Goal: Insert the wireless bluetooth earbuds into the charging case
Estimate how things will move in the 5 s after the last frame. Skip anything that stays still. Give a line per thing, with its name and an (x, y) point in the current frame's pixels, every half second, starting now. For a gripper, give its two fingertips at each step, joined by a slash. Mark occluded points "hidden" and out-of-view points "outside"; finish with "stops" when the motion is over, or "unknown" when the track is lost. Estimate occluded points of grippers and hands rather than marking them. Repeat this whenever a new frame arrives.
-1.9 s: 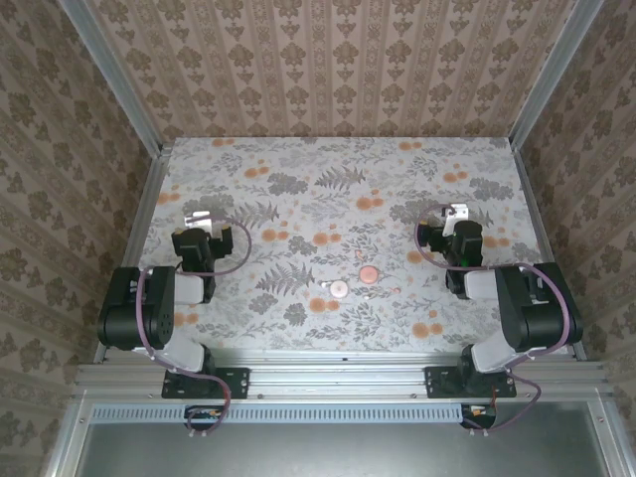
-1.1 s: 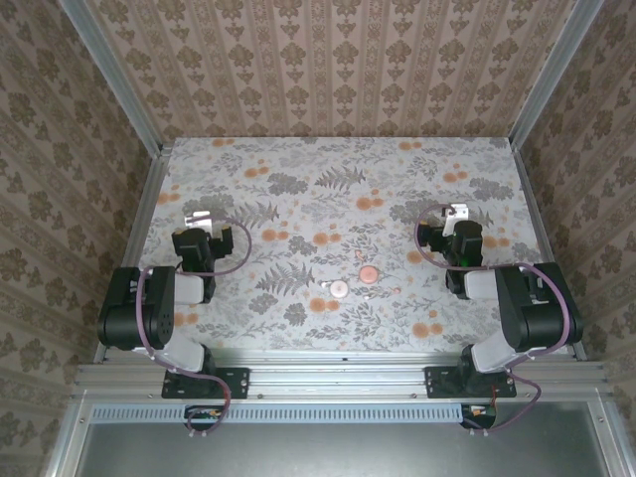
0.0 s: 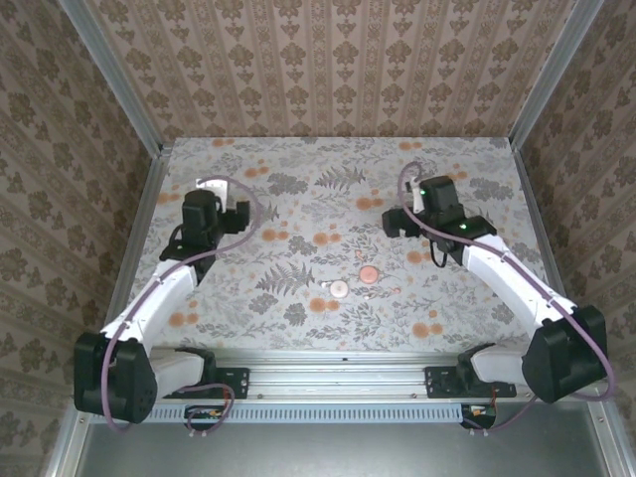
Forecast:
pink round charging case: (369, 274) (369, 274) (369, 274) (370, 274) (372, 276) (377, 279) hidden (343, 241) hidden hidden hidden
robot's left gripper: (207, 200)/(240, 203) (233, 237)/(262, 237) (236, 240)/(264, 240) (236, 244)/(264, 243) (237, 244)/(265, 244) (245, 247)/(270, 246) (259, 238)/(280, 236) (280, 232)/(296, 235) (296, 240)/(309, 246) (301, 238)/(314, 243) (304, 237)/(315, 241)
robot's right gripper: (391, 218)/(426, 212) (367, 262)/(395, 256) (357, 268)/(383, 264) (360, 274)/(381, 270) (361, 278)/(379, 275) (366, 280)/(383, 279) (358, 257)/(372, 255) (342, 245)/(352, 236) (325, 257)/(330, 241) (311, 253)/(314, 236) (309, 252)/(312, 235)

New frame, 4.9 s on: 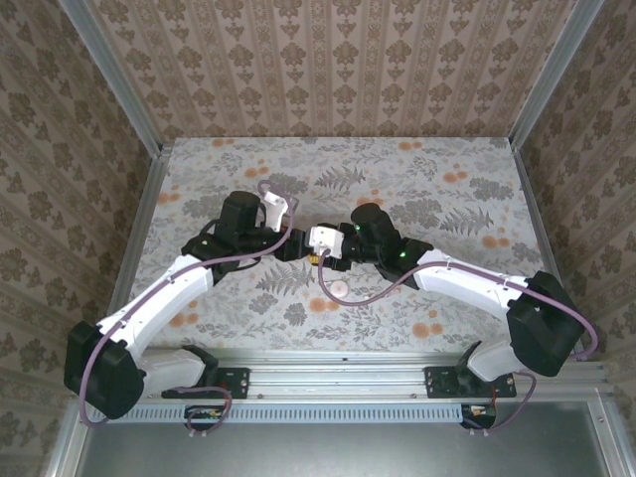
pink round charging case: hidden hidden hidden (308, 248) (311, 263) (313, 273) (314, 277) (317, 279) (318, 276) (318, 274) (340, 260)
robot's left gripper: (304, 236)/(316, 241) (304, 237)/(314, 241) (309, 240)/(313, 242) (305, 248)/(308, 251) (308, 263)/(310, 268) (311, 274)/(313, 280) (312, 277)/(313, 283) (314, 279)/(315, 285) (315, 277)/(316, 283) (316, 273)/(318, 282) (321, 256)/(326, 281)
robot's right gripper: (309, 254)/(312, 236) (308, 250)/(311, 233) (307, 254)/(313, 230) (335, 259)/(339, 234) (341, 266)/(341, 243) (343, 272)/(340, 249) (344, 269)/(339, 248) (342, 276)/(336, 256) (329, 288)/(322, 272) (322, 279)/(319, 274) (348, 266)/(347, 260)

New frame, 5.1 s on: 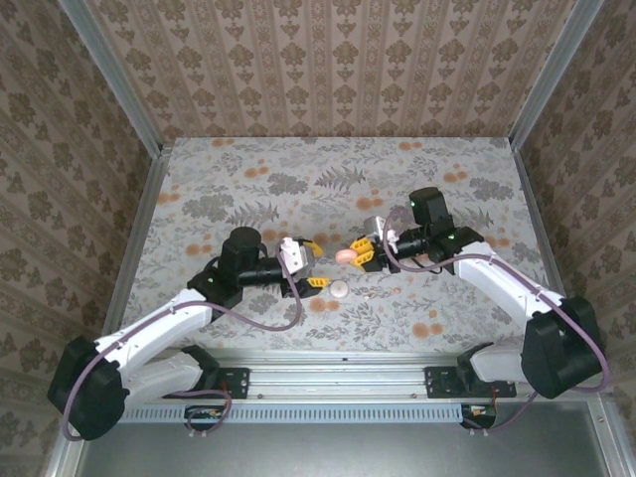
robot's left gripper: (323, 255)/(328, 279) (327, 250)/(332, 275) (335, 246)/(339, 269) (339, 253)/(340, 262) (332, 255)/(333, 262) (331, 260)/(332, 267) (332, 259)/(333, 266) (328, 247)/(333, 270) (332, 247)/(336, 267) (333, 248)/(337, 266) (335, 252)/(337, 265)
robot's right gripper: (350, 261)/(349, 255) (349, 254)/(348, 248) (347, 261)/(345, 255) (345, 262)/(343, 255) (349, 264)/(347, 247) (337, 267)/(335, 252) (337, 266)/(335, 254) (342, 255)/(342, 249) stops

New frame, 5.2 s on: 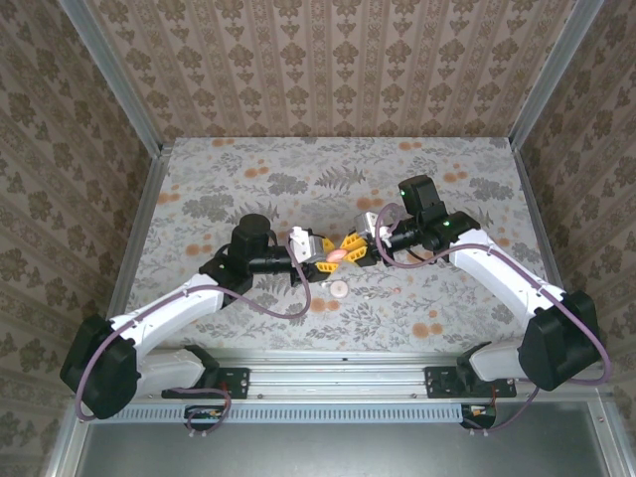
pink round charging case: (337, 255) (337, 253) (331, 248) (317, 245) (315, 244) (314, 243) (312, 242) (313, 240) (312, 239) (307, 237) (300, 238)
robot's left gripper: (335, 251)/(338, 266) (336, 254)/(337, 262) (328, 250)/(330, 256) (315, 247)/(317, 252) (313, 246)/(315, 251) (313, 246)/(315, 252) (312, 246)/(315, 251) (312, 247)/(314, 252) (311, 244)/(314, 249) (305, 241)/(308, 246) (299, 243)/(303, 247)
robot's right gripper: (343, 258)/(342, 251) (344, 261)/(340, 246) (346, 260)/(345, 240) (337, 260)/(337, 241) (325, 257)/(324, 235) (321, 252)/(320, 229) (318, 245)/(317, 222) (317, 232)/(318, 209) (319, 228)/(321, 205) (330, 229)/(337, 209) (340, 227)/(353, 211)

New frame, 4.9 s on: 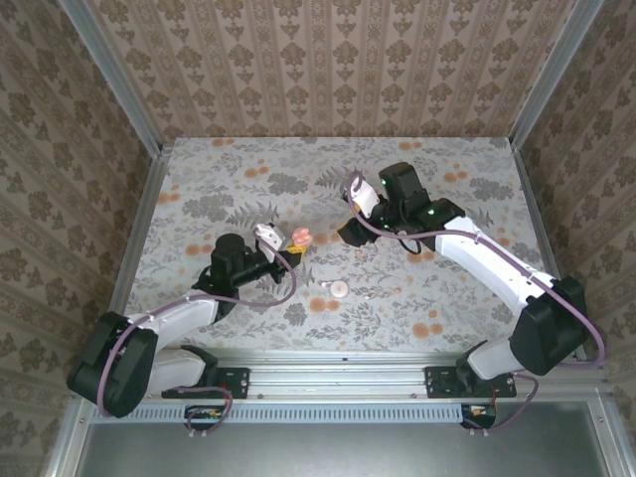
pink round charging case: (302, 237) (293, 242) (284, 242) (280, 242) (281, 241) stops
robot's left gripper: (301, 243)/(304, 247) (293, 249)/(296, 252) (282, 248)/(287, 251) (281, 248)/(285, 250) (280, 244)/(284, 247) stops
robot's right gripper: (339, 229)/(351, 213) (339, 226)/(355, 215) (339, 230)/(355, 222) (348, 224)/(364, 218) (351, 229)/(365, 223) (349, 239)/(361, 232) (349, 246)/(360, 240) (354, 254)/(364, 248) (355, 253)/(364, 248) stops

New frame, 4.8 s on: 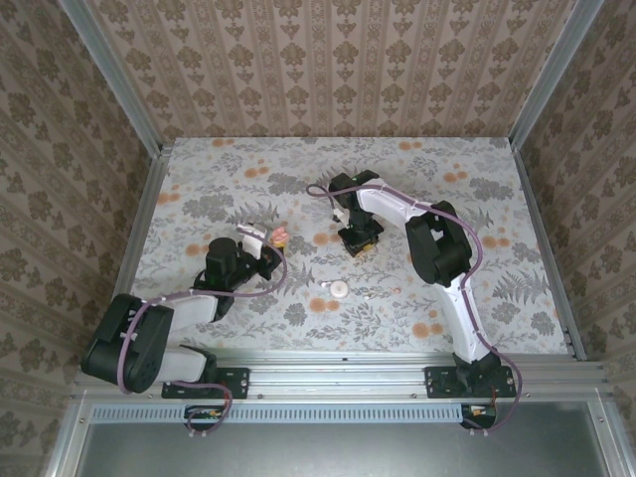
pink round charging case: (279, 236) (279, 237) (279, 237) (281, 240) (287, 240) (291, 233) (295, 225) (293, 223) stops
pink earbud: (359, 254) (361, 256) (361, 253) hidden hidden hidden hidden (297, 214) (294, 214) stops
robot's left gripper: (279, 242)/(283, 244) (278, 243)/(282, 245) (278, 243)/(282, 245) (280, 245)/(284, 248) (287, 245)/(290, 247) (293, 240)/(297, 242) (296, 231)/(299, 235) (295, 229)/(299, 233) stops
robot's right gripper: (358, 255)/(365, 251) (360, 257)/(366, 253) (359, 251)/(363, 248) (351, 244)/(356, 242) (343, 234)/(348, 233) (332, 223)/(336, 222) (320, 214)/(324, 213) (301, 215)/(305, 213) (294, 216)/(297, 213) stops

